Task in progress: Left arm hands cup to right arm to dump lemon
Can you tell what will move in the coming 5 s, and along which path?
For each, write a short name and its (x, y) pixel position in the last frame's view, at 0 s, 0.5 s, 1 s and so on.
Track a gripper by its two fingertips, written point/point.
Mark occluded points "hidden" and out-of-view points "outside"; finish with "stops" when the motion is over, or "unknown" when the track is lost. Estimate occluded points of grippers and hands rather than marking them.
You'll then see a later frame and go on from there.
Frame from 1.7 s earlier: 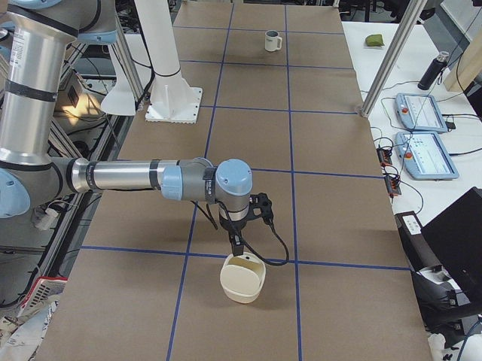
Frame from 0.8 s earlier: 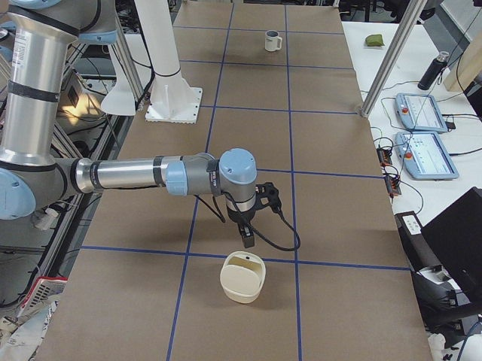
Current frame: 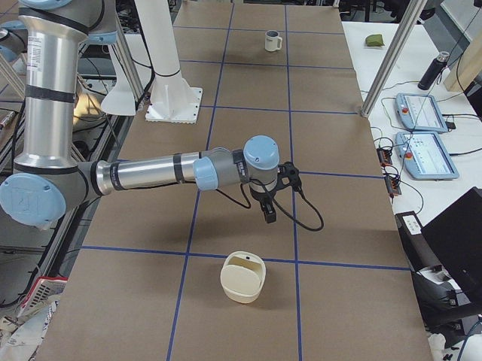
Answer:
white mug: (273, 41) (273, 41) (273, 41) (271, 41) (274, 41) (284, 40) (295, 40) (303, 41) (302, 48) (299, 53) (294, 58)
robot's left gripper: outside/(271, 2) (273, 12)/(271, 17) (273, 25)/(272, 31) (270, 32)/(269, 37) (269, 36)/(269, 36) (274, 36)/(273, 36) (286, 34)/(286, 34) (295, 37)/(295, 37) (291, 46)/(292, 46) (290, 50)/(291, 50) (283, 56)/(284, 56)
robot's right gripper: (260, 195)/(268, 218) (267, 172)/(275, 193) (269, 158)/(276, 178) (269, 156)/(276, 176) (269, 156)/(276, 176) (276, 144)/(287, 163) (285, 123)/(299, 138) (292, 97)/(308, 108) (285, 83)/(300, 90) (277, 72)/(289, 77) (271, 71)/(282, 75)

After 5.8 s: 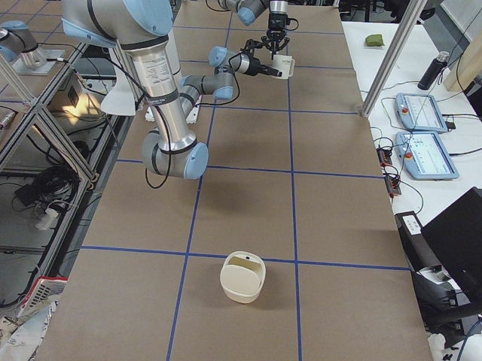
white mug: (283, 67) (280, 67) (278, 68) (276, 68) (275, 68) (280, 71) (285, 73) (291, 76) (299, 90) (294, 108) (287, 125)
robot's left gripper: (273, 62)/(274, 62) (270, 64)/(270, 64) (268, 63)/(268, 64) (267, 63)/(268, 63) (264, 62)/(268, 63) (266, 48)/(283, 50) (278, 42)/(293, 42) (276, 41)/(283, 42) (278, 35)/(279, 38) (280, 30)/(278, 35) (281, 25)/(279, 31)
robot's right gripper: (269, 72)/(281, 74) (270, 72)/(281, 75) (270, 72)/(282, 75) (270, 72)/(282, 74) (270, 72)/(280, 74) (270, 74)/(281, 76) (275, 75)/(285, 77) (286, 80)/(298, 85) (293, 94)/(305, 102) (289, 104)/(299, 116) (279, 122)/(289, 136)

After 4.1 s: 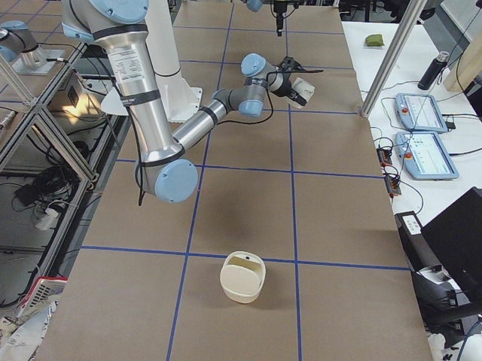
white mug: (300, 92) (293, 110) (286, 128) (274, 152) (259, 184) (243, 216) (241, 222) (240, 226) (242, 226) stops
lemon slice: hidden hidden hidden hidden hidden (240, 219) hidden hidden hidden hidden (247, 261)
robot's left gripper: (279, 34)/(279, 38) (280, 29)/(278, 35) (281, 24)/(279, 30) stops
robot's right gripper: (293, 96)/(305, 105) (287, 106)/(297, 118) (277, 126)/(287, 140) (272, 146)/(279, 164) (262, 174)/(266, 196) (243, 200)/(244, 223) (242, 208)/(239, 228) (243, 210)/(237, 225) (245, 214)/(239, 223) (246, 218)/(240, 222) (251, 215)/(247, 215)

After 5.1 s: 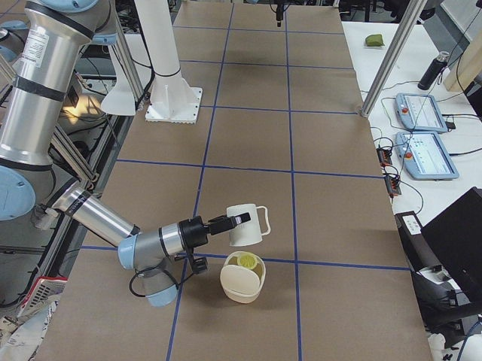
white mug: (246, 224) (253, 214) (261, 205) (268, 195) (272, 183) (278, 171) (291, 159) (297, 137) (303, 114) (309, 92) (303, 87)
robot's left gripper: (281, 22)/(279, 28) (281, 22)/(279, 29) (281, 23)/(279, 29) (280, 23)/(278, 29) (280, 23)/(278, 29) (280, 23)/(278, 29) (280, 23)/(278, 29) (282, 24)/(281, 29) (282, 37)/(284, 40) (283, 44)/(288, 47) (288, 50)/(299, 52)
robot's right gripper: (251, 215)/(247, 214) (252, 217)/(247, 213) (260, 208)/(255, 206) (269, 179)/(267, 192) (265, 166)/(267, 187) (271, 155)/(275, 178) (287, 150)/(294, 171) (307, 138)/(316, 155) (311, 113)/(321, 127) (301, 94)/(311, 105) (294, 84)/(304, 91)

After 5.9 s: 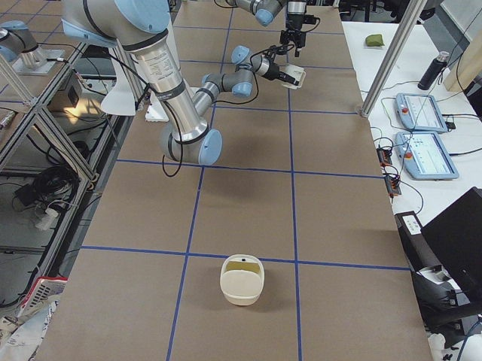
robot's left gripper: (285, 56)/(296, 59) (284, 59)/(293, 61) (285, 62)/(291, 63) (284, 63)/(289, 64) (284, 64)/(287, 65) (284, 65)/(285, 66) stops
robot's right gripper: (288, 81)/(297, 84) (287, 77)/(296, 81) (285, 77)/(294, 80) (285, 76)/(294, 79) (285, 76)/(294, 79) (285, 76)/(294, 79) (283, 76)/(294, 80) (283, 75)/(293, 78) (275, 68)/(286, 73) (269, 57)/(280, 63) (277, 60)/(287, 69)

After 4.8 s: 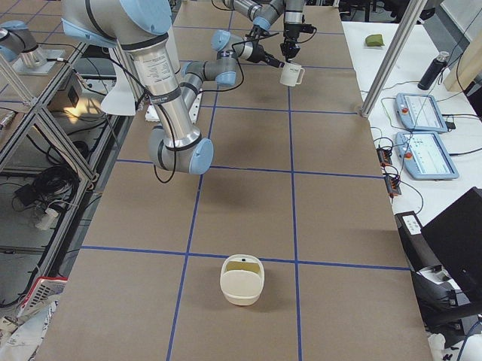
white mug: (291, 74) (290, 68) (287, 62) (279, 52) (273, 45) stops
robot's left gripper: (287, 68)/(287, 68) (287, 65)/(287, 65) (283, 55)/(283, 55) (277, 43)/(277, 44) (273, 38)/(273, 38) (272, 40)/(272, 40) (275, 31)/(272, 38) (278, 13)/(274, 20) outside/(270, 0) outside outside
robot's right gripper: (272, 57)/(283, 64) (281, 69)/(291, 81) (287, 101)/(295, 115) (291, 129)/(299, 143) (302, 150)/(311, 168) (302, 180)/(313, 200) (292, 199)/(299, 222) (276, 219)/(283, 243) (271, 224)/(276, 249) stops

